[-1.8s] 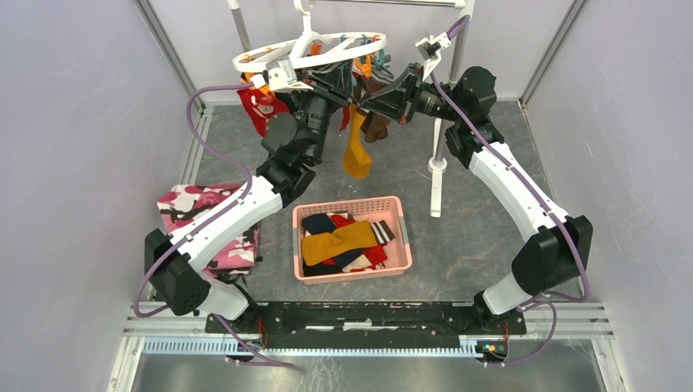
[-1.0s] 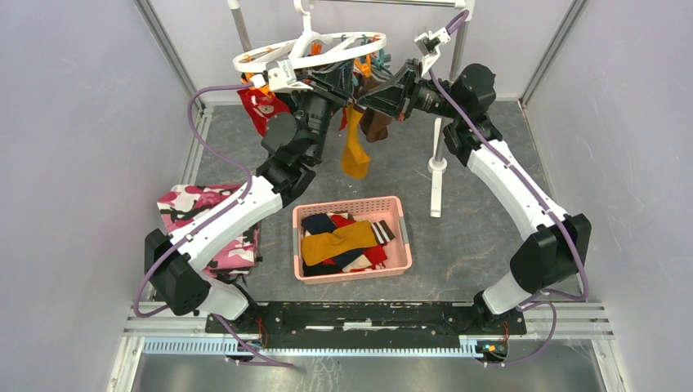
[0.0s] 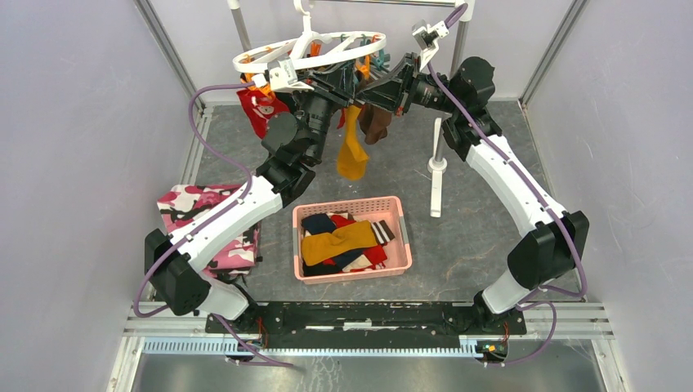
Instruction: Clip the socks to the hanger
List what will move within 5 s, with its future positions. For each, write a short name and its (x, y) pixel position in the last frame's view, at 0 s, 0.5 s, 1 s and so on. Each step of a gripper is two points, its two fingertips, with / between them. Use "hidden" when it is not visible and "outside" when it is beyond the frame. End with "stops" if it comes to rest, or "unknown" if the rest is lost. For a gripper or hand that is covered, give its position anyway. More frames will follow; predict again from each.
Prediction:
mustard sock with striped cuff: (352, 138) (354, 136) (354, 128) (352, 122) (352, 125) (352, 128) (353, 127) (362, 131) stops
mustard sock with striped cuff: (345, 240) (345, 240) (345, 240) (345, 240) (345, 240) (345, 240) (345, 240) (345, 240) (350, 234) (361, 226) (361, 227)
robot's left gripper: (347, 59)/(352, 58) (341, 64)/(359, 59) (332, 86)/(354, 84) (325, 152)/(347, 166) (324, 208)/(343, 220) (343, 223)/(353, 230) (336, 234)/(345, 240) (340, 235)/(342, 236) (348, 216)/(348, 216) (368, 199)/(369, 199) (352, 207)/(358, 211)
robot's right gripper: (357, 91)/(357, 91) (357, 93)/(357, 91) (361, 126)/(368, 109) (384, 187)/(388, 158) (394, 217)/(393, 190) (396, 221)/(394, 194) (397, 224)/(394, 199) (397, 225)/(393, 200) (398, 225)/(393, 201) (389, 230)/(384, 205) (379, 237)/(374, 212)

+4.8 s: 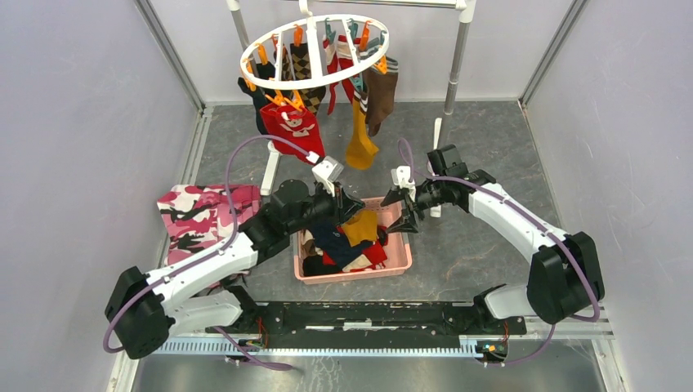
mustard sock with striped cuff: (361, 226) (363, 227) (363, 227) (364, 227) (365, 224) (363, 224) (349, 200) (358, 201) (363, 202) (369, 200) (374, 197)
robot's left gripper: (363, 202)/(364, 203) (337, 202)/(360, 214) (327, 202)/(351, 211) (330, 205)/(354, 214) (342, 221)/(363, 233) (355, 226)/(355, 226) (348, 190)/(348, 190) (360, 194)/(360, 194) (364, 197)/(364, 197) (347, 192)/(361, 206) (339, 189)/(356, 199)
robot's right gripper: (385, 231)/(381, 206) (370, 241)/(367, 216) (365, 232)/(365, 228) (369, 222)/(369, 222) (372, 226)/(371, 219) (377, 224)/(376, 217) (376, 227)/(373, 211) (373, 220)/(373, 204) (372, 202)/(372, 202) (385, 187)/(385, 187) (394, 171)/(394, 171)

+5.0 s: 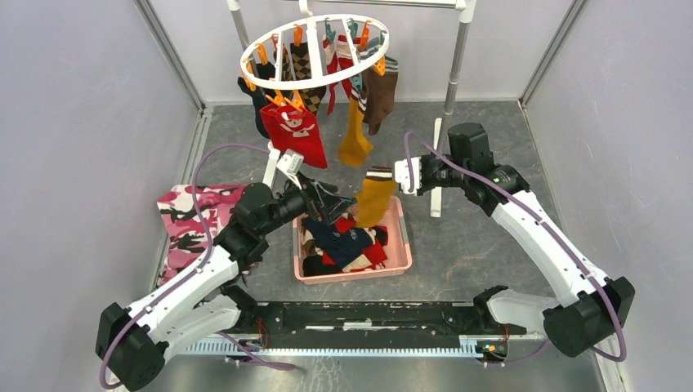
mustard sock with striped cuff: (375, 197) (381, 198) (381, 211) (380, 210) (376, 212) (370, 214) (363, 216) (360, 216) (366, 213) (381, 198) (393, 189)
robot's left gripper: (338, 187)/(355, 198) (347, 181)/(359, 189) (361, 187)/(368, 189) (365, 196)/(371, 196) (369, 192)/(370, 192) (358, 192)/(358, 192) (349, 196)/(349, 196) (358, 202)/(358, 202) (359, 200)/(359, 200) (344, 188)/(357, 205) (355, 150)/(371, 165)
robot's right gripper: (395, 170)/(395, 170) (392, 176)/(392, 176) (387, 184)/(387, 184) (386, 186)/(386, 186) (383, 189)/(383, 189) (384, 201)/(382, 180) (376, 211)/(376, 187) (366, 212)/(365, 194) (368, 197)/(368, 197) (383, 177)/(383, 177) (406, 163)/(406, 163)

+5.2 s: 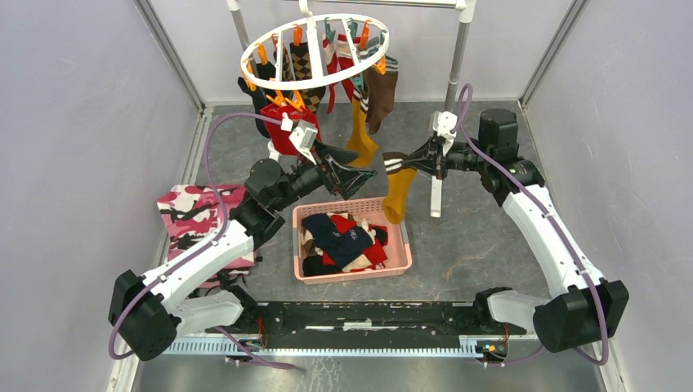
mustard sock with striped cuff: (397, 186) (393, 175) (392, 175) (382, 183) (368, 193) (368, 195) stops
robot's left gripper: (360, 154)/(376, 170) (376, 163)/(386, 176) (387, 156)/(387, 156) (372, 173)/(372, 173) (368, 174)/(368, 174) (371, 177)/(371, 177) (373, 183)/(373, 183) (369, 175)/(369, 177) (360, 174)/(370, 193) (366, 174)/(372, 184) (370, 176)/(370, 176)
robot's right gripper: (403, 160)/(403, 160) (398, 154)/(398, 154) (398, 153)/(398, 153) (413, 147)/(420, 120) (409, 139)/(416, 107) (384, 173)/(380, 139) (378, 184)/(373, 165) (381, 170)/(381, 170) (381, 172)/(381, 172) (380, 173)/(380, 173) (383, 174)/(382, 166)

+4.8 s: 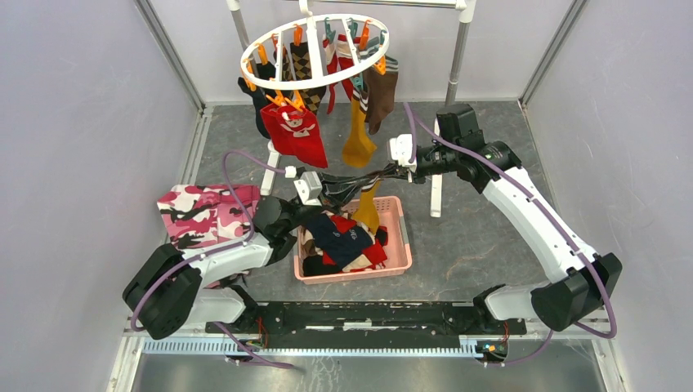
mustard sock with striped cuff: (368, 201) (370, 196) (370, 188) (371, 187) (372, 182) (372, 178) (380, 179) (394, 184) (398, 189) stops
robot's left gripper: (370, 176)/(370, 176) (368, 172)/(368, 172) (369, 161)/(369, 161) (371, 157)/(371, 157) (373, 151)/(373, 151) (373, 151)/(373, 151) (373, 150)/(373, 150) (349, 147)/(357, 154) (334, 152)/(356, 157) (341, 150)/(367, 151) (357, 129)/(357, 129)
robot's right gripper: (380, 174)/(380, 174) (402, 151)/(406, 121) (394, 109)/(404, 70) (386, 90)/(400, 56) (400, 161)/(401, 124) (391, 167)/(390, 138) (387, 153)/(387, 152) (403, 153)/(403, 153) (410, 161)/(410, 161) (413, 163)/(413, 163) (416, 163)/(416, 163)

